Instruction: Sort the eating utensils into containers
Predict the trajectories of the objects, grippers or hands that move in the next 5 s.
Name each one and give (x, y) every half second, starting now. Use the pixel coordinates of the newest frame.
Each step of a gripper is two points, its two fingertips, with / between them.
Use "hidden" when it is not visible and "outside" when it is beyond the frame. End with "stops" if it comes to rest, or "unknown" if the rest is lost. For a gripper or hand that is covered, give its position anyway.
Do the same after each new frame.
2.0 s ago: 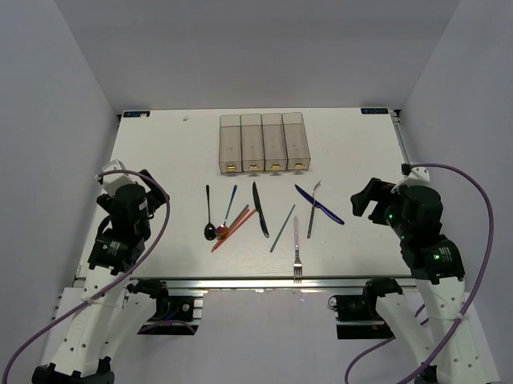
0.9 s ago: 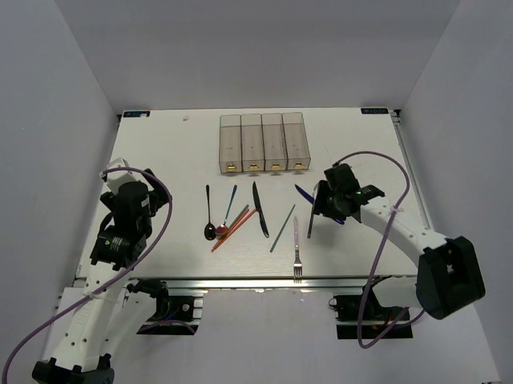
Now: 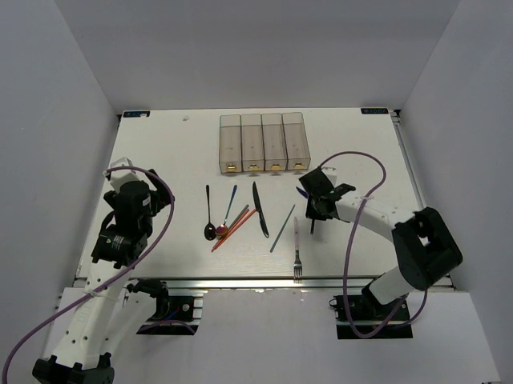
dark-handled fork: (315, 205) (289, 141) (293, 128) (293, 142) stops
pink-handled fork: (297, 250) (297, 250) (297, 250) (297, 250) (297, 250) (297, 250) (297, 249) (306, 204) (293, 117) (298, 127) (299, 142)
robot's left gripper: (137, 200)/(163, 186) (138, 198)/(165, 185) (141, 198)/(168, 186) (151, 193)/(178, 183) (270, 221)/(296, 222) (285, 232)/(302, 233) (298, 234)/(298, 234) (309, 181)/(309, 181) (293, 101)/(293, 101) (296, 110)/(296, 110) (286, 114)/(305, 112)
robot's right gripper: (314, 214)/(314, 215) (291, 148)/(292, 148) (298, 136)/(299, 136) (291, 136)/(308, 135) (340, 160)/(370, 165) (339, 183)/(368, 187) (339, 182)/(367, 186) (353, 164)/(383, 172) (349, 170)/(379, 177) (346, 173)/(375, 179) (336, 172)/(364, 177)

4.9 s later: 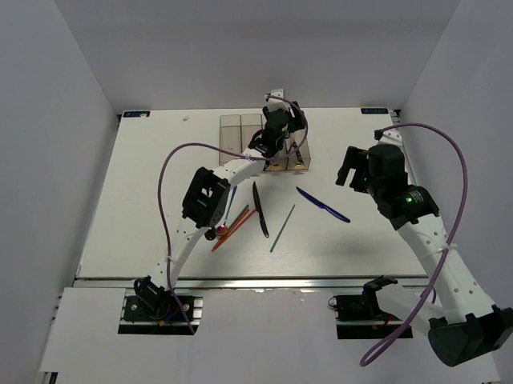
blue knife: (323, 205) (323, 205) (323, 205) (326, 203) (324, 213) (305, 183) (282, 139) (273, 130) (272, 142) (269, 145) (269, 145)
robot's left gripper: (285, 114)/(302, 112) (262, 96)/(289, 90) (185, 168)/(215, 165) (167, 197)/(197, 196) (155, 199)/(185, 195) (150, 201)/(180, 194) (152, 200)/(181, 194) (152, 200)/(182, 194) (172, 196)/(201, 190) (246, 195)/(270, 191) (254, 209)/(272, 206)
robot's right gripper: (340, 172)/(369, 177) (317, 196)/(341, 190) (322, 214)/(338, 206) (329, 208)/(331, 207) (326, 217)/(329, 216) (307, 193)/(310, 193) (271, 122)/(273, 122) (274, 131)/(276, 132) (268, 121)/(291, 121) (320, 135)/(347, 136) (315, 182)/(340, 182)

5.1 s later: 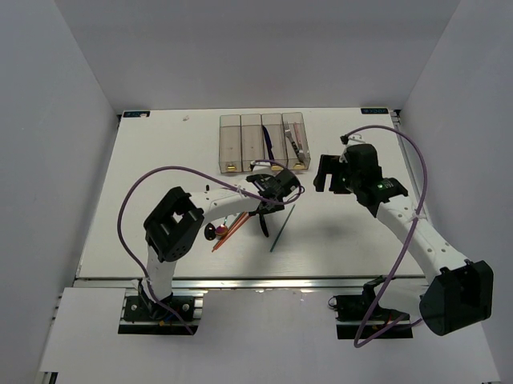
dark knife: (260, 210) (260, 210) (262, 210) (264, 211) (279, 174) (274, 135) (270, 130) (267, 140) (266, 146) stops
robot's left gripper: (255, 210)/(272, 206) (257, 218)/(268, 216) (264, 219)/(266, 219) (265, 221)/(268, 221) (276, 185)/(279, 185) (275, 134)/(277, 134) (273, 129)/(275, 129) (261, 140)/(281, 141) (280, 169)/(304, 175) (271, 226)/(284, 233) (282, 237)/(282, 237)
robot's right gripper: (315, 181)/(340, 182) (315, 180)/(339, 180) (315, 178)/(340, 178) (317, 176)/(342, 177) (324, 172)/(350, 175) (330, 171)/(356, 175) (328, 175)/(354, 179) (326, 178)/(352, 182) (329, 180)/(354, 184) (333, 184)/(359, 188) (333, 184)/(359, 188)

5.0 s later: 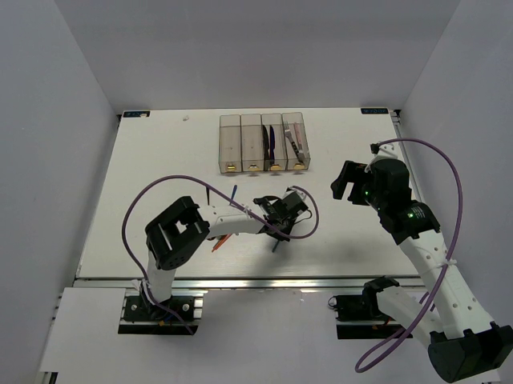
teal chopstick: (284, 229) (264, 166) (257, 119) (254, 136) (253, 149) stops
orange chopstick: (235, 229) (235, 229) (235, 229) (235, 229) (235, 229) (235, 229) (238, 230) (243, 230) (254, 205) (259, 123) (250, 129)
robot's left gripper: (282, 237)/(282, 237) (263, 175)/(263, 175) (256, 121)/(256, 121) (241, 142)/(256, 141) (229, 165)/(250, 167) (240, 217)/(248, 219) (242, 220)/(250, 223) (248, 221)/(248, 221) (267, 193)/(267, 193) (256, 111)/(256, 111) (248, 113)/(250, 113)
robot's right gripper: (333, 184)/(359, 188) (333, 183)/(359, 187) (332, 184)/(359, 187) (332, 184)/(358, 186) (328, 185)/(354, 187) (325, 187)/(350, 188) stops

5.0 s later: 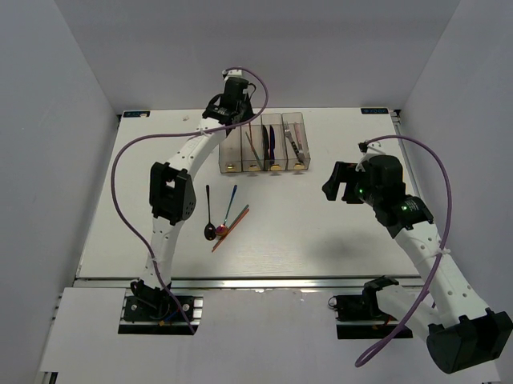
orange chopstick: (250, 128) (252, 144) stops
orange chopstick: (231, 230) (231, 230) (231, 230) (231, 230) (232, 230) (233, 231) (244, 236) (253, 179) (256, 131) (248, 135) (244, 143)
robot's left gripper: (248, 113)/(249, 113) (237, 130)/(257, 128) (248, 194)/(254, 196) (242, 209)/(251, 212) (241, 214)/(249, 216) (243, 214)/(250, 216) (251, 217)/(251, 217) (270, 168)/(270, 168) (254, 99)/(254, 99) (244, 110)/(260, 109) (232, 137)/(255, 138)

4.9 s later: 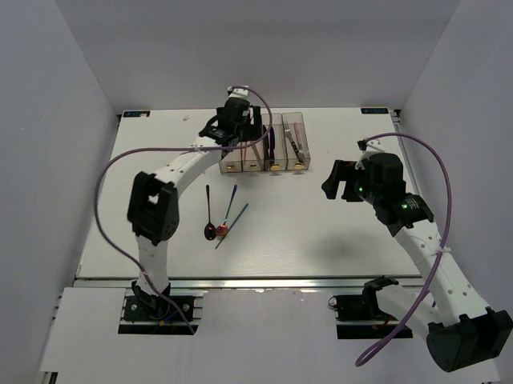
teal chopstick: (232, 226) (232, 226) (234, 226) (261, 204) (267, 155) (262, 134) (261, 144) stops
robot's left gripper: (234, 131)/(257, 131) (241, 196)/(253, 201) (240, 216)/(244, 218) (259, 221)/(259, 221) (264, 105)/(264, 105) (254, 103)/(254, 103) (234, 124)/(257, 124) (222, 173)/(240, 174) (219, 215)/(233, 216) (224, 220)/(230, 221) (230, 216)/(230, 216)

